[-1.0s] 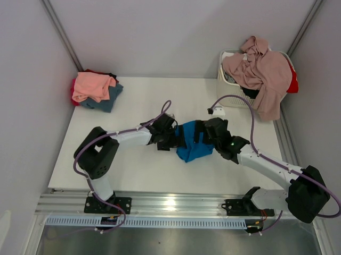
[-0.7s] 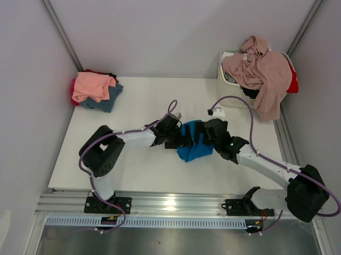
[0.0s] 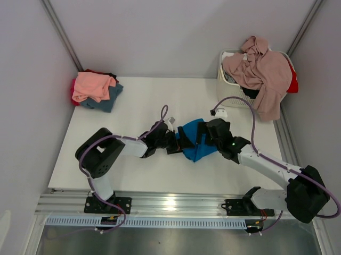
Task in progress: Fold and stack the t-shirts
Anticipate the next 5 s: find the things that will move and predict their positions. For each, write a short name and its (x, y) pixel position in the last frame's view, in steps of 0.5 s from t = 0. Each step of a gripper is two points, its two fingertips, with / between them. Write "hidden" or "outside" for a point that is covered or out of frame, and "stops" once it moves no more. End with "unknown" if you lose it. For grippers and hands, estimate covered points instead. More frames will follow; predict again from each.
bright blue t-shirt: (197, 140) (197, 139) (196, 139) (197, 138) (198, 138) (193, 136) (185, 124) (163, 93) (130, 67) (107, 68) (93, 75)
robot's left gripper: (183, 151)/(194, 147) (183, 151)/(195, 148) (184, 151)/(196, 148) (186, 149)/(199, 146) (187, 150)/(199, 148) (186, 146)/(186, 146) (179, 132)/(179, 132) (163, 88)/(164, 88) (127, 71)/(127, 71) (93, 61)/(93, 61) (91, 75)/(92, 75)
robot's right gripper: (198, 136)/(216, 136) (204, 137)/(221, 140) (197, 135)/(212, 139) (193, 136)/(208, 141) (196, 136)/(211, 140) (194, 138)/(209, 142) (198, 131)/(214, 135) (201, 132)/(217, 136) (205, 137)/(221, 141) (198, 150)/(214, 151) (194, 151)/(211, 152)

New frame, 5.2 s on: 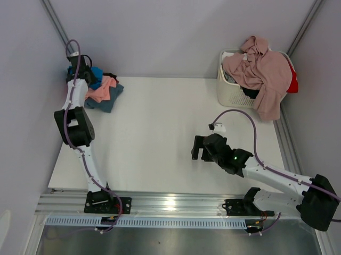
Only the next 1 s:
bright blue t-shirt: (88, 77) (89, 85) (91, 85)
salmon pink folded t-shirt: (96, 88) (99, 94) (99, 95)
robot's left gripper: (93, 81)/(93, 81) (91, 103)/(98, 96) (88, 89)/(102, 79)
robot's right gripper: (192, 151)/(210, 152) (193, 146)/(210, 146) (194, 142)/(213, 141)

